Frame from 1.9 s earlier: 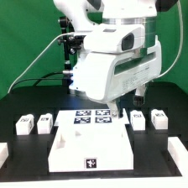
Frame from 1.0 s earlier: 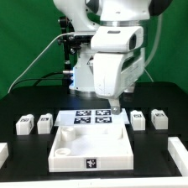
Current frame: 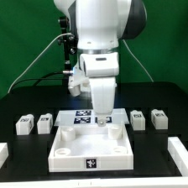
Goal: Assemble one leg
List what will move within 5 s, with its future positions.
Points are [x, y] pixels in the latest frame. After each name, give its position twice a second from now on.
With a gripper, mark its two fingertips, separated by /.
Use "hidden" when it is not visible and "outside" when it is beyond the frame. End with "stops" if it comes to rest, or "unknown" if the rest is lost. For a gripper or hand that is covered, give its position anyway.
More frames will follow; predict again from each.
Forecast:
white square tabletop: [91, 149] [91, 151] [90, 152] [90, 153] [107, 155] [132, 158] [138, 159] stops
gripper: [100, 125]/[97, 114] [92, 141]/[92, 129] [91, 138]/[91, 132] [91, 135]/[91, 134] [93, 136]/[93, 134] [129, 145]/[129, 144] [131, 145]/[131, 144] [132, 150]/[129, 140] [132, 152]/[128, 138] [131, 152]/[127, 138] [135, 130]/[138, 119]

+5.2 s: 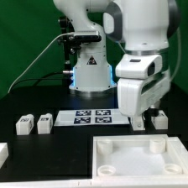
gripper: [143, 128]/[153, 117] [152, 124]/[177, 117] [157, 119]/[184, 115] [159, 116]/[186, 114] [153, 113]/[178, 111] [153, 117]/[177, 115] [149, 120]/[174, 118] [152, 121]/[176, 120] [159, 121]/[170, 120] [159, 121]/[170, 120] [157, 110]/[168, 108]

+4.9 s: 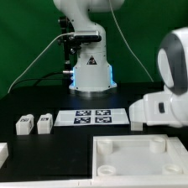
white table leg with tags: hidden [161, 102] [164, 97] [167, 100] [168, 107] [172, 124] [173, 138] [173, 144] [174, 150] stops
gripper: [158, 116]/[169, 115] [154, 98]/[166, 96] [159, 89]/[173, 86] [156, 86]/[172, 83] [157, 88]/[173, 85] [162, 109]/[178, 106] [162, 125]/[178, 122] [164, 128]/[181, 125] [161, 134]/[177, 131] [165, 136]/[181, 134] [157, 138]/[186, 133]

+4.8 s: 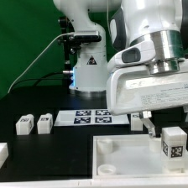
gripper: [161, 137]/[184, 133] [155, 138]/outside [155, 137]/outside [156, 126]/outside [158, 138]/outside [162, 145]/outside [171, 143]/outside [165, 143]/[184, 145] [161, 141]/[174, 146] [163, 138]/[167, 144] [155, 138]/[185, 146]

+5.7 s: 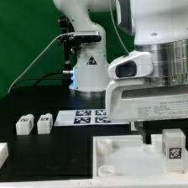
gripper: [152, 144]/outside [163, 142]/[183, 143] [168, 140]/[178, 146] [171, 140]/[178, 148] [166, 139]/outside [158, 144]/outside [164, 145]/outside [164, 144]/[182, 146] [172, 143]/[179, 150] [163, 143]/[183, 152] [152, 146]/outside

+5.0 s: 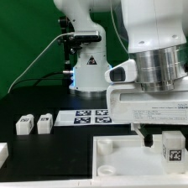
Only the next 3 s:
gripper: [152, 146]/outside [152, 150]/outside [163, 148]/[181, 149] [168, 146]/[179, 152] [175, 146]/[176, 154] [175, 144]/[178, 156] [179, 126]/[186, 138]

